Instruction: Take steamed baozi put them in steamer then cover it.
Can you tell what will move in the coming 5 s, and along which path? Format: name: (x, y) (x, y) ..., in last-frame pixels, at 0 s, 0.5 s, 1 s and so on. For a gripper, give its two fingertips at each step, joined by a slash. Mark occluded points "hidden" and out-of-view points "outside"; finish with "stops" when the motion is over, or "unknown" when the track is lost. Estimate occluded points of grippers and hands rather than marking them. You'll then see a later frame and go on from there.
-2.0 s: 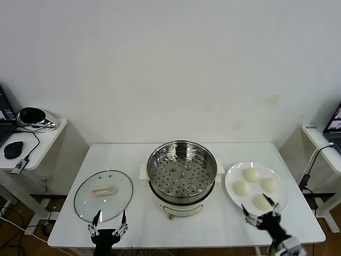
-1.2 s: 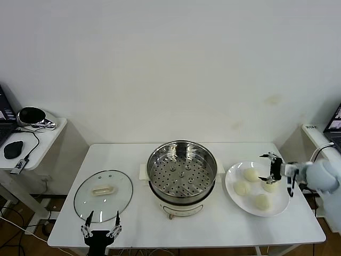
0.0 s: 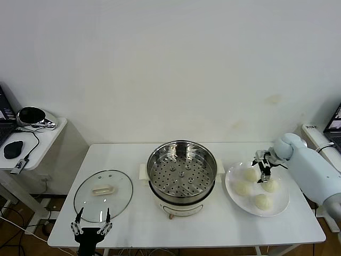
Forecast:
white baozi: (251, 175) (251, 175) (253, 169) (227, 144) (201, 135) (177, 151) (177, 153) (178, 155) stops
robot's left gripper: (84, 207)/(109, 207) (83, 207)/(109, 208) (83, 207)/(109, 207) (84, 205)/(110, 206) (80, 204)/(106, 204) (78, 204)/(104, 204) (77, 203)/(103, 202) (75, 203)/(102, 202) (74, 199)/(101, 199) (73, 197)/(101, 197) (69, 199)/(97, 199)
robot's right gripper: (253, 166)/(258, 181) (252, 170)/(255, 180) (253, 160)/(256, 169) (229, 126)/(232, 137) (186, 135)/(193, 144) (174, 149)/(184, 154) (175, 153)/(186, 156) (173, 148)/(191, 154) (205, 137)/(219, 153) (243, 152)/(252, 172) (250, 169)/(257, 188)

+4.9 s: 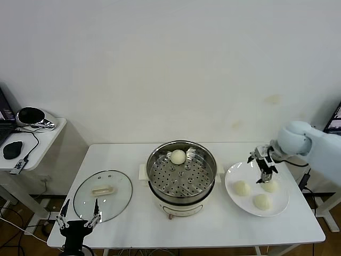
white baozi: (242, 188) (242, 188) (242, 187) (243, 183) (244, 163) (207, 145) (173, 158) (168, 166) (165, 171) stops
robot's left gripper: (70, 198)/(98, 198) (66, 200)/(94, 199) (66, 200)/(94, 199) (66, 200)/(94, 199) (69, 197)/(97, 197) (70, 194)/(97, 194) (68, 195)/(96, 194) (68, 195)/(96, 194) (68, 195)/(96, 194) (72, 191)/(100, 191) (73, 194)/(100, 194)
robot's right gripper: (250, 166)/(258, 185) (245, 178)/(251, 196) (241, 181)/(246, 197) (242, 180)/(246, 192) (240, 152)/(243, 166) (200, 139)/(203, 154) (173, 153)/(174, 167) (166, 162)/(167, 175) (166, 157)/(168, 176) (208, 147)/(212, 167) (255, 163)/(262, 183)

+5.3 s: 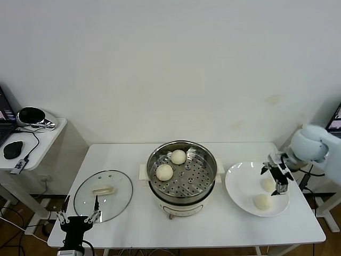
white baozi: (262, 202) (262, 202) (262, 201) (263, 200) (259, 178) (231, 148) (197, 151) (186, 169) (186, 184) stops
robot's left gripper: (70, 195)/(98, 195) (68, 197)/(96, 197) (67, 198)/(95, 197) (66, 198)/(94, 197) (67, 195)/(94, 195) (65, 194)/(93, 194) (59, 197)/(88, 195) (56, 198)/(85, 196) (54, 199)/(84, 197) (54, 199)/(83, 197) (56, 194)/(85, 192)
robot's right gripper: (264, 177)/(273, 197) (266, 191)/(275, 210) (263, 192)/(270, 210) (263, 195)/(267, 207) (262, 176)/(266, 188) (230, 131)/(235, 144) (187, 146)/(197, 156) (181, 169)/(195, 175) (180, 181)/(194, 184) (175, 176)/(197, 180) (201, 143)/(218, 158)

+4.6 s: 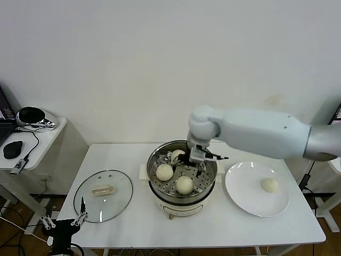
white baozi: (270, 185) (270, 185) (270, 185) (270, 185) (270, 185) (270, 184) (271, 179) (258, 167) (222, 152) (202, 156) (198, 166)
robot's left gripper: (54, 199)/(83, 196) (58, 193)/(87, 192) (63, 191)/(91, 190) (61, 193)/(89, 193) (60, 194)/(88, 194) (60, 195)/(88, 194) (59, 195)/(87, 194) (61, 192)/(90, 192) (62, 191)/(90, 191) (60, 192)/(88, 191) (59, 193)/(88, 191)
robot's right gripper: (176, 170)/(197, 176) (213, 140)/(228, 156) (262, 148)/(271, 167) (277, 167)/(284, 186) (272, 174)/(277, 192) (269, 176)/(273, 191) (272, 177)/(274, 187) (265, 154)/(267, 165) (222, 136)/(225, 148) (200, 152)/(202, 163) (200, 162)/(202, 174)

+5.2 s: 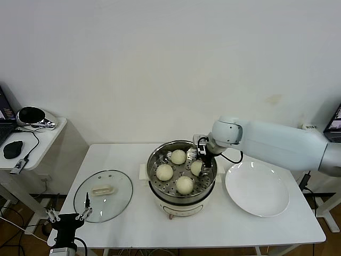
glass lid with cream handle: (103, 196) (103, 196) (103, 196) (103, 196) (103, 196) (103, 196) (103, 196) (102, 195) (101, 195) (95, 191) (91, 178)
robot's left gripper: (59, 192)/(88, 191) (60, 191)/(89, 190) (65, 192)/(93, 191) (69, 190)/(96, 193) (88, 186)/(102, 197) (99, 180)/(104, 193) (97, 174)/(100, 186) (95, 170)/(98, 182) (97, 175)/(99, 179) (93, 173)/(94, 174) (81, 159)/(82, 160)
robot's right gripper: (199, 160)/(201, 175) (199, 148)/(199, 168) (194, 122)/(184, 142) (236, 136)/(216, 146) (300, 176)/(275, 177) (327, 196)/(299, 192) (334, 203)/(304, 198) (333, 207)/(304, 202) (330, 207)/(302, 203) (326, 205)/(298, 201) (317, 202)/(290, 200)

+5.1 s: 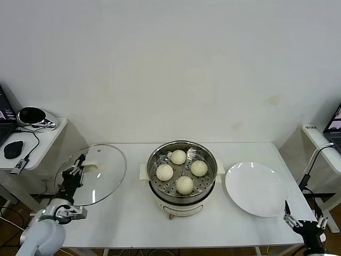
glass lid with cream handle: (90, 175) (125, 168) (152, 164) (168, 165) (179, 167) (181, 168) stops
robot's left gripper: (83, 154)/(84, 156) (118, 144)/(119, 146) (146, 139)/(146, 141) (166, 141)/(166, 142) (176, 144)/(176, 145) (180, 146)/(180, 147) (179, 146)/(179, 148) (179, 144)/(180, 154) (166, 150)/(175, 167) (116, 174)/(141, 182) (98, 208)/(123, 208)
robot's right gripper: (314, 201)/(287, 199) (301, 199)/(275, 199) (290, 199)/(265, 200) (285, 201)/(261, 202) (282, 201)/(259, 203) (281, 201)/(258, 203) (280, 201)/(257, 203) (279, 201)/(256, 203) (277, 202)/(254, 205) (270, 203)/(248, 206) (260, 210)/(238, 215)

